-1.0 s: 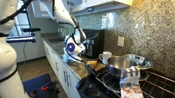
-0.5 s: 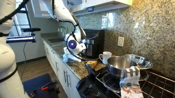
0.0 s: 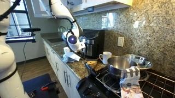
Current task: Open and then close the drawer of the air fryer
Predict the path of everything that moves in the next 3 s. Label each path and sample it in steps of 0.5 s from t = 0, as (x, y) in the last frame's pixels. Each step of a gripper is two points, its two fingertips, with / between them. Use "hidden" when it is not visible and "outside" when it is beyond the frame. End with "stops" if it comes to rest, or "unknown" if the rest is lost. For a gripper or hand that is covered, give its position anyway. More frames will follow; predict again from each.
gripper: (81, 55)/(75, 53) (82, 54)/(76, 52) (86, 53)/(79, 51) (87, 53)/(80, 51) (97, 47)/(90, 47) (110, 44)/(102, 46) (113, 45)/(104, 47)

